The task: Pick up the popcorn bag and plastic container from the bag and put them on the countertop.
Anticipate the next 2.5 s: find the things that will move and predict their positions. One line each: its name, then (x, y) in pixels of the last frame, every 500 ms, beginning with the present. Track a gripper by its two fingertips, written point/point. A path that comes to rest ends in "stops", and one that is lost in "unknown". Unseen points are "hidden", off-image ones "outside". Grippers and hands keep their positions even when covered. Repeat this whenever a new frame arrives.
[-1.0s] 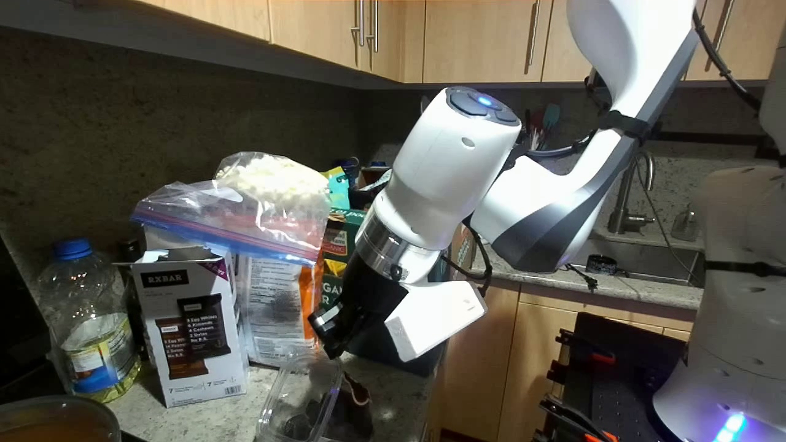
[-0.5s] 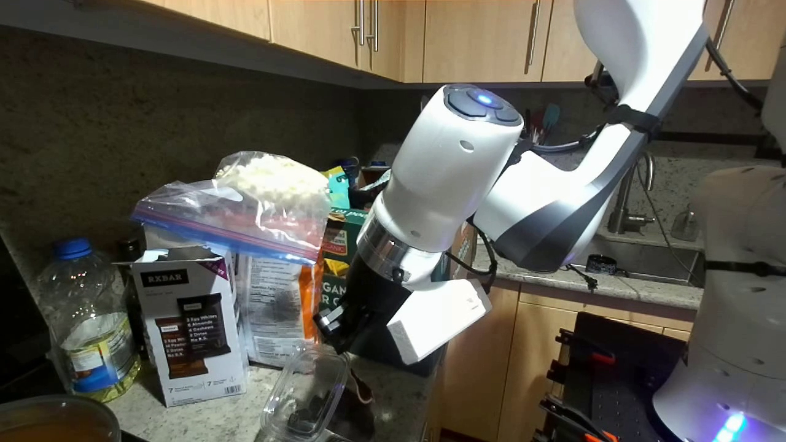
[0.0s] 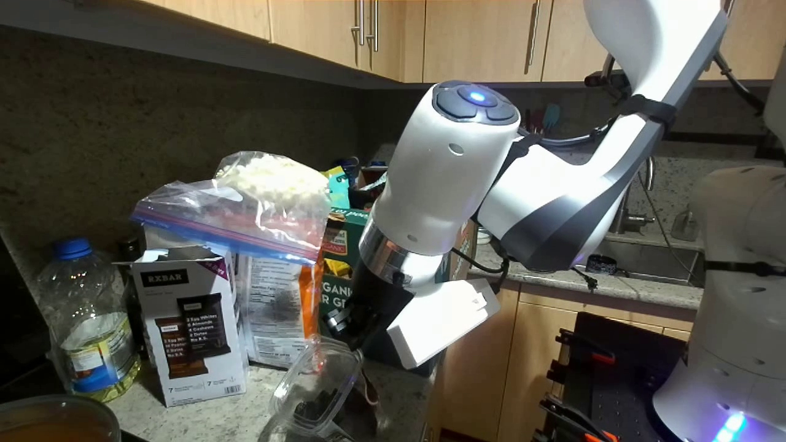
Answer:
clear plastic container: (316, 388) (325, 387) (336, 389) (342, 387) (344, 387) (358, 384)
gripper: (352, 344)/(351, 344) (363, 346)/(362, 347) (375, 355)/(374, 356) (383, 355)/(382, 356) (384, 354)/(382, 355) (396, 347)/(375, 358)

